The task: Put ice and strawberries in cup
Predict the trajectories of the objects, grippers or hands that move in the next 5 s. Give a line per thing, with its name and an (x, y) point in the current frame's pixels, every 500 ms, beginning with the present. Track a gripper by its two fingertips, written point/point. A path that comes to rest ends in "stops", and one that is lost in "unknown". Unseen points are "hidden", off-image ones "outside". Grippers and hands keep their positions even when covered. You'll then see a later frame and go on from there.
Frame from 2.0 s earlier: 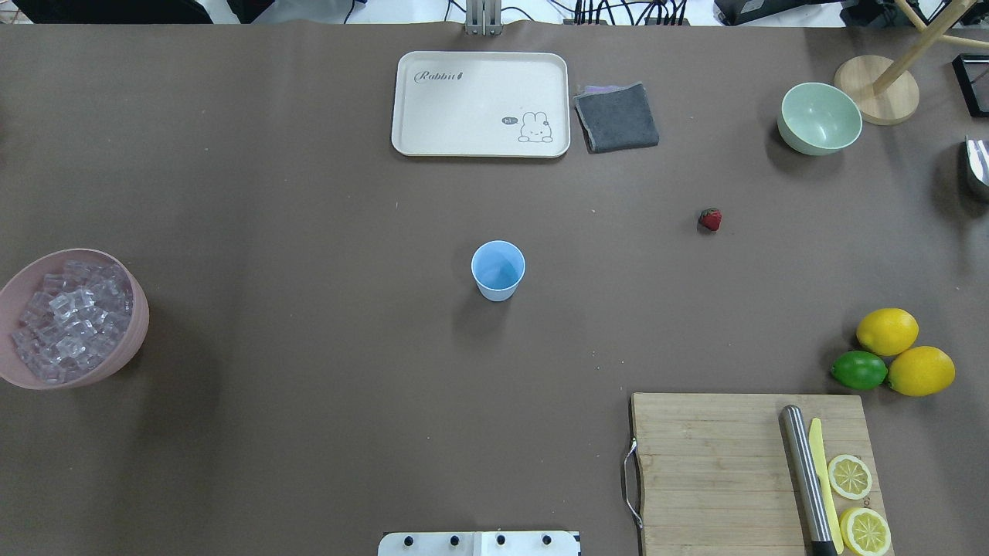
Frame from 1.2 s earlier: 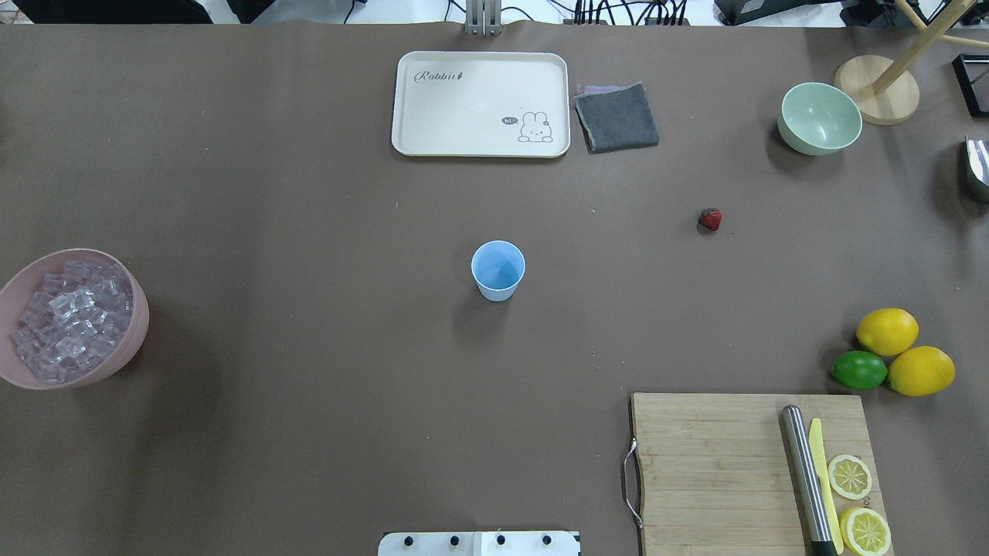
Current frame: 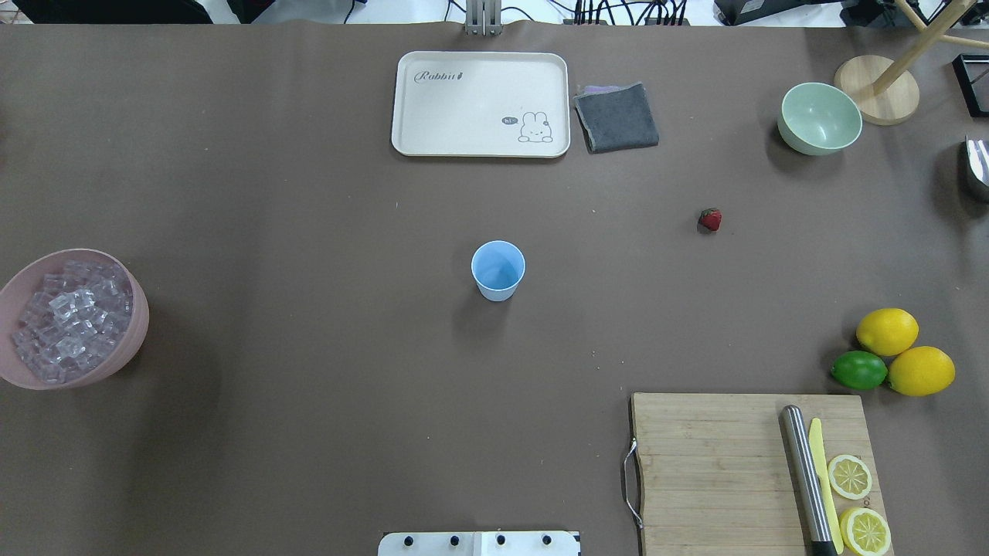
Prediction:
robot's left gripper: outside outside outside outside (5, 261)/(60, 268) (23, 291)/(78, 299) (30, 297)/(85, 305) (46, 287)/(100, 295) (50, 290)/(103, 298) (61, 301)/(108, 310) (74, 304)/(101, 310)

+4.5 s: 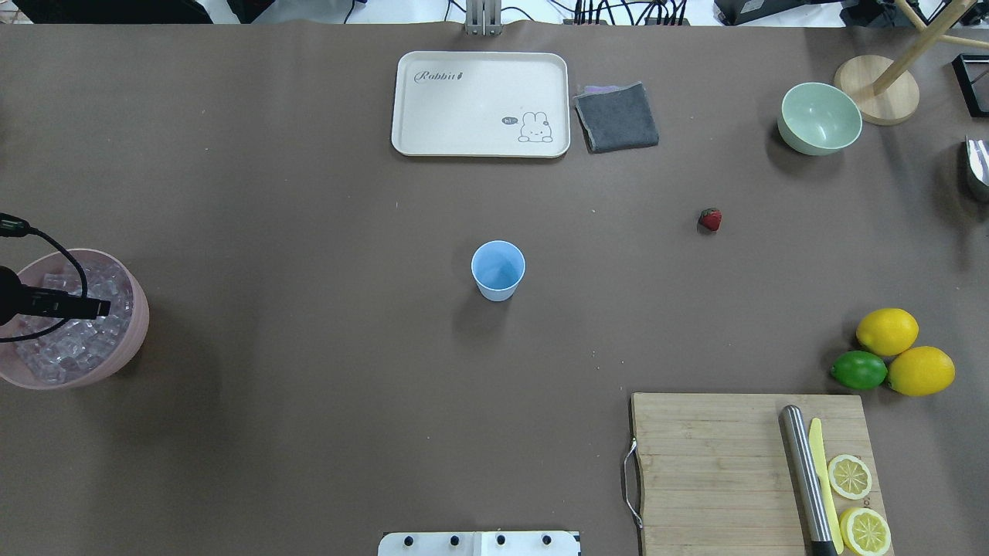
clear ice cube: (80, 309) (82, 308) (83, 307) (85, 300) (101, 260) (210, 220) (342, 224) (478, 234) hidden hidden (496, 278)
robot's left gripper: (61, 300)/(108, 309) (74, 304)/(102, 310) (78, 302)/(95, 306) (80, 297)/(96, 300) (94, 258)/(109, 260) (206, 220)/(220, 218) (361, 226)/(378, 222) (459, 242)/(477, 237) (493, 246)/(511, 241) (490, 252)/(520, 246) (452, 264)/(511, 255)

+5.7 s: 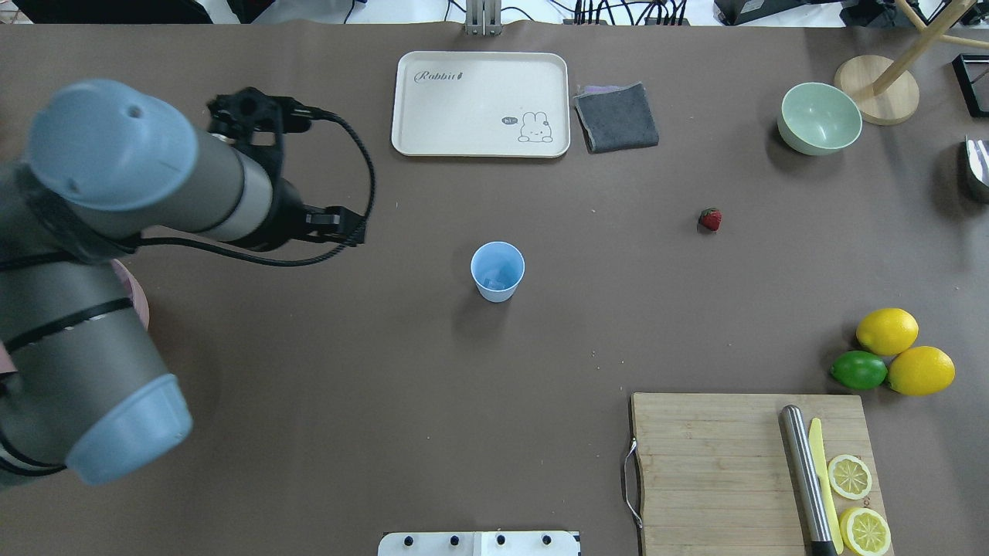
robot's left gripper: (286, 234)/(356, 238) (102, 202)/(172, 223) outside/(62, 254) (2, 260)/(59, 285) (35, 289)/(87, 311) (43, 303)/(94, 325) (51, 308)/(96, 327) (60, 313)/(94, 327) (60, 314)/(92, 328) (70, 317)/(86, 324) (72, 313)/(85, 319)

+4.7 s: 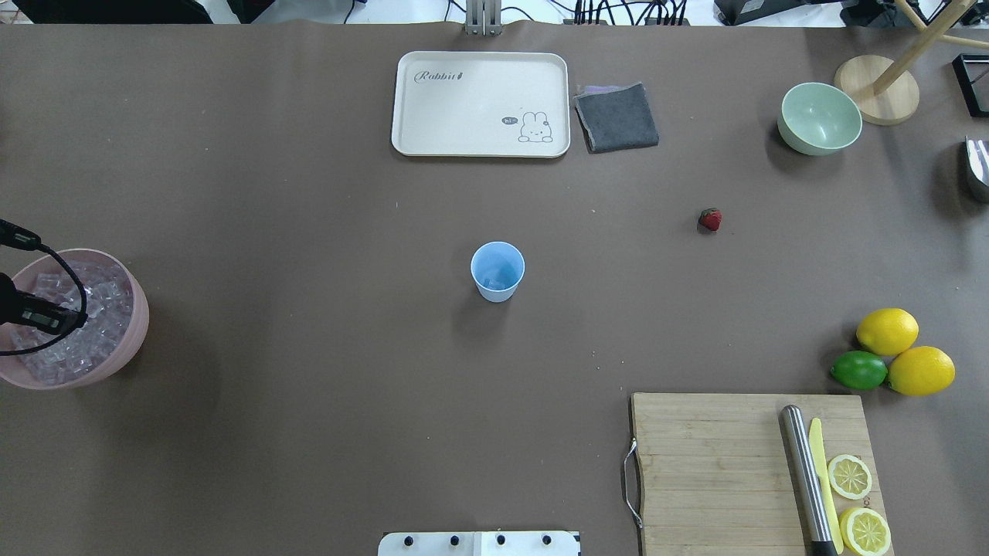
clear ice cube: (77, 326) (77, 321) (79, 293) (87, 238) (196, 198) (342, 221) (449, 243) (497, 246) (499, 255) (495, 268) (493, 275)
robot's left gripper: (72, 315)/(84, 321) (74, 312)/(86, 318) (70, 291)/(82, 296) (85, 230)/(97, 233) (194, 189)/(205, 187) (343, 215)/(356, 213) (449, 235)/(462, 232) (491, 241)/(505, 238) (492, 249)/(506, 246) (475, 261)/(512, 256) (426, 255)/(482, 253)

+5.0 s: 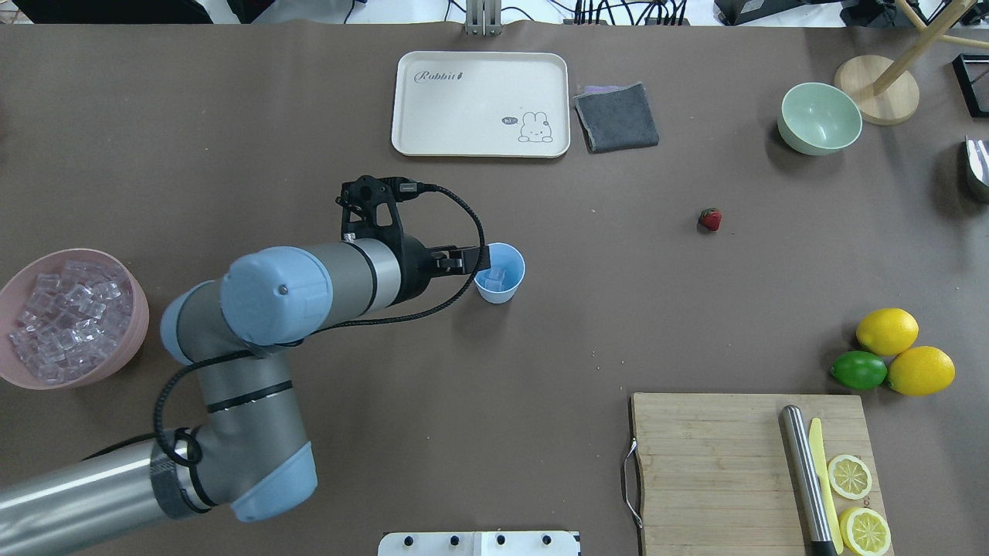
red strawberry: (709, 219) (709, 219) (709, 219) (709, 219) (709, 219) (709, 219) (709, 219) (709, 219) (705, 213) (696, 199) (686, 185)
robot's left gripper: (424, 254)/(480, 252) (246, 214)/(307, 230) outside/(34, 234) outside outside stops
robot's right gripper: outside outside outside outside (821, 178)/(882, 185) (718, 204)/(775, 208) (698, 217)/(753, 219) (698, 224)/(747, 225) (695, 221)/(736, 222) (698, 222)/(721, 223) (680, 196)/(699, 196)

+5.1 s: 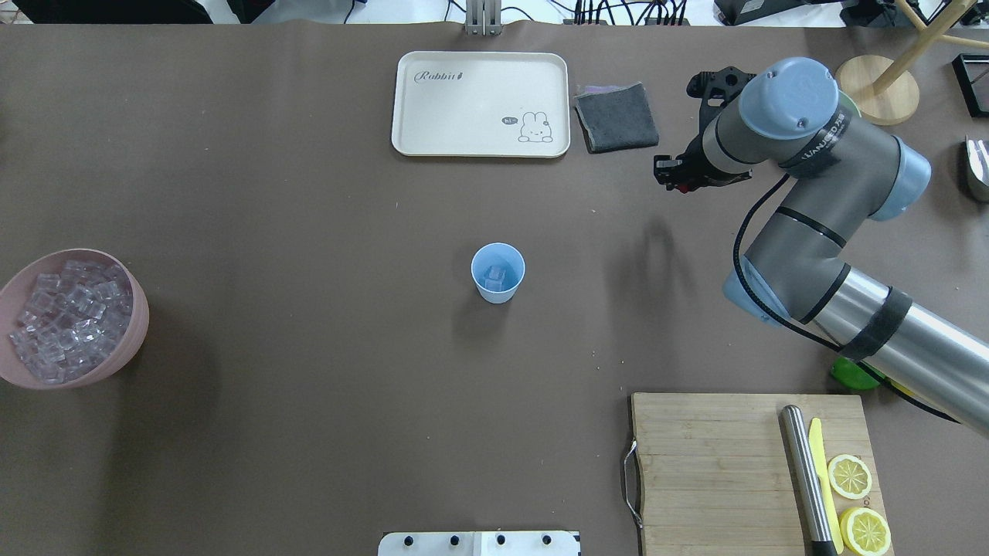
red strawberry: (683, 181) (603, 189) hidden hidden hidden (501, 272) stops
robot's right gripper: (668, 183)/(687, 183) (587, 190)/(606, 191) (506, 234)/(527, 235) (486, 262)/(507, 263) (471, 260)/(521, 262) (511, 233)/(572, 232) (659, 192)/(716, 180) (861, 203)/(919, 184) outside outside outside

